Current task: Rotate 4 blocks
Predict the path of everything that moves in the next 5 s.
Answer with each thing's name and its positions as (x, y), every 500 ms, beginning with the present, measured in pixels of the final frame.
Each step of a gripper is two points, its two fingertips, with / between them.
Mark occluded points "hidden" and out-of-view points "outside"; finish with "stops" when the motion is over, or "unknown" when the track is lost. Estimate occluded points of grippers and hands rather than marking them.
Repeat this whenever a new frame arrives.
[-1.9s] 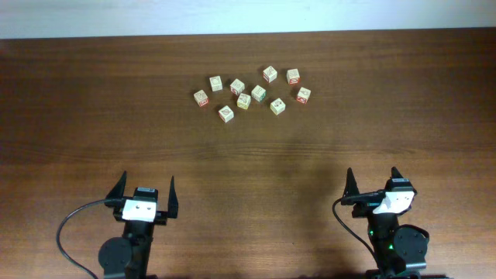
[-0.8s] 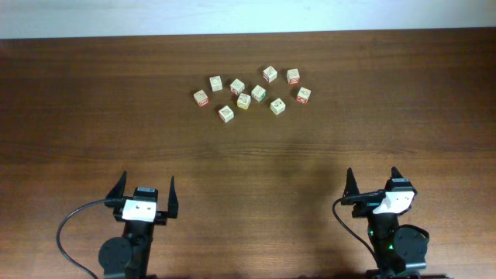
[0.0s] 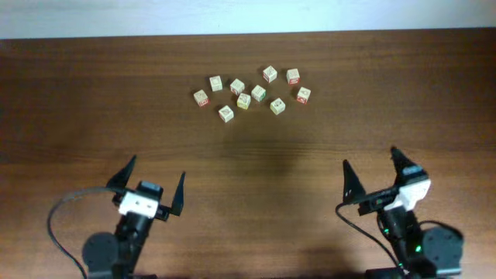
wooden block with blue 5: (277, 106) (277, 106) (277, 106) hidden (288, 119) (292, 131) (296, 144) (299, 152) stops
wooden block with red face: (303, 95) (303, 95) (303, 95) (303, 95) hidden hidden hidden hidden (303, 95) hidden (277, 147)
robot's left gripper: (137, 157)/(182, 172) (138, 68)/(177, 88) (144, 73)/(179, 91) (151, 80)/(180, 90) (151, 79)/(180, 90) (151, 80)/(181, 90) (150, 80)/(181, 90) (116, 84)/(154, 84) (79, 109)/(123, 93) (112, 104)/(154, 101) (114, 101)/(156, 99)
robot's right gripper: (346, 160)/(389, 147) (329, 89)/(367, 81) (276, 72)/(305, 62) (269, 111)/(285, 102) (283, 119)/(289, 118) (293, 142)/(299, 141) (288, 134)/(307, 134) (291, 109)/(311, 112) (290, 83)/(309, 89) (298, 93)/(310, 95) (271, 134)/(277, 134)

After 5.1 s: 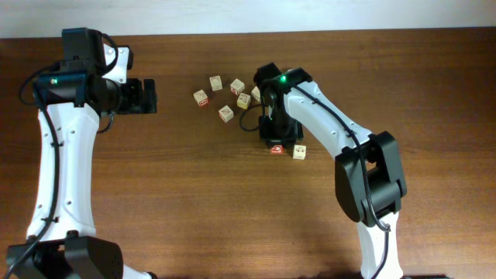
pale wooden picture block: (226, 114) (226, 114) (226, 114) hidden (268, 152) (268, 151) stops
wooden block with yellow face: (243, 101) (243, 101) (243, 101) hidden (243, 101) (243, 101) (243, 101) hidden (250, 147) (254, 152) (256, 153)
robot's right gripper: (272, 147)/(279, 146) (279, 151)/(290, 150) (229, 100)/(247, 96) (219, 115)/(228, 109) (259, 138)/(266, 137) (261, 145)/(276, 144) (241, 95)/(260, 99) (239, 95)/(253, 98) (248, 136)/(257, 137) (246, 145)/(261, 143) (242, 159)/(244, 159)

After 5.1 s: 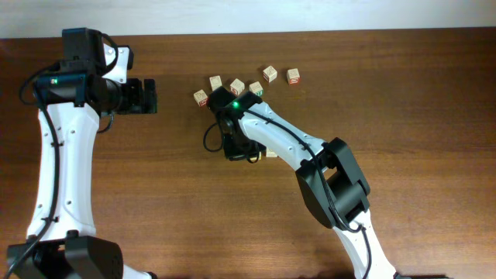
robot's right gripper: (243, 156)/(246, 156) (253, 148)/(254, 148) (290, 129)/(290, 129) (320, 129)/(320, 129) (306, 155)/(306, 155) (302, 150)/(302, 150) (286, 121)/(290, 121) (271, 136)/(278, 137) (271, 141)/(279, 142) (272, 134)/(272, 134) (271, 141)/(271, 141)

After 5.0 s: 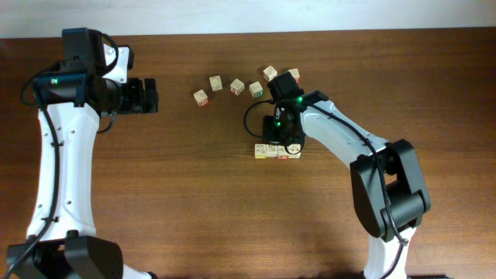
robot's left gripper: (116, 101)/(157, 99) (116, 100)/(157, 97) (186, 113)/(205, 111) (243, 140)/(243, 140) (257, 151)/(257, 151) (253, 148)/(253, 148) (259, 150)/(259, 150) (259, 150)/(259, 150) (259, 150)/(259, 150) (257, 150)/(257, 150) (253, 149)/(253, 149)
robot's right gripper: (271, 140)/(272, 140) (273, 119)/(278, 119) (348, 120)/(351, 120) (324, 144)/(324, 144) (323, 145)/(323, 145) (315, 150)/(315, 150) (307, 152)/(307, 152) (304, 152)/(304, 152) (310, 148)/(310, 148) (303, 153)/(303, 153) (298, 151)/(298, 151)

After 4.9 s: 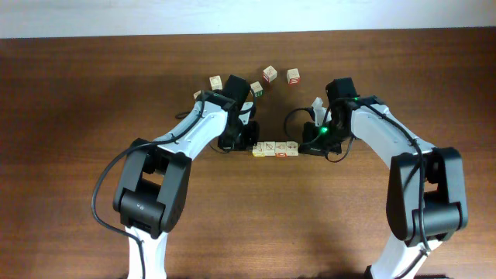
wooden block with blue 5: (292, 149) (282, 144) (274, 141) (263, 137) (249, 136) stops
wooden block with red face: (281, 149) (270, 145) (264, 144) (257, 142) (249, 141) stops
pale wooden picture block: (269, 149) (258, 146) (255, 146) (253, 146) (248, 145) stops
wooden block with yellow face: (258, 149) (247, 148) stops
robot's left gripper: (253, 149)/(253, 149) (244, 148)/(244, 148) (239, 148)/(239, 148) (243, 149)/(243, 149) (240, 148)/(240, 148) (224, 141)/(224, 141) (224, 141)/(224, 141) (224, 141)/(224, 141) (143, 76)/(188, 78) stops
robot's right gripper: (299, 151)/(299, 151) (287, 145)/(287, 145) (274, 138)/(274, 138) (260, 138)/(261, 138) (253, 138)/(253, 138) (248, 134)/(248, 134) (249, 134)/(253, 134) (249, 130)/(254, 130) (333, 101)/(373, 94) (417, 132)/(487, 127) (363, 160)/(410, 156)

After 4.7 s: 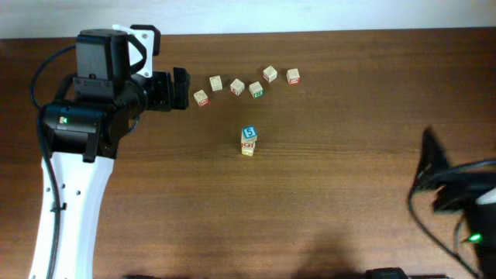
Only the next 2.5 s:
robot's left gripper: (141, 76)/(187, 78) (141, 76)/(187, 78) (141, 76)/(187, 78) (131, 137)/(177, 143) (132, 175)/(175, 177) (132, 175)/(175, 177)
robot's right gripper: (423, 128)/(493, 124) (351, 168)/(393, 164) (349, 170)/(390, 166) stops

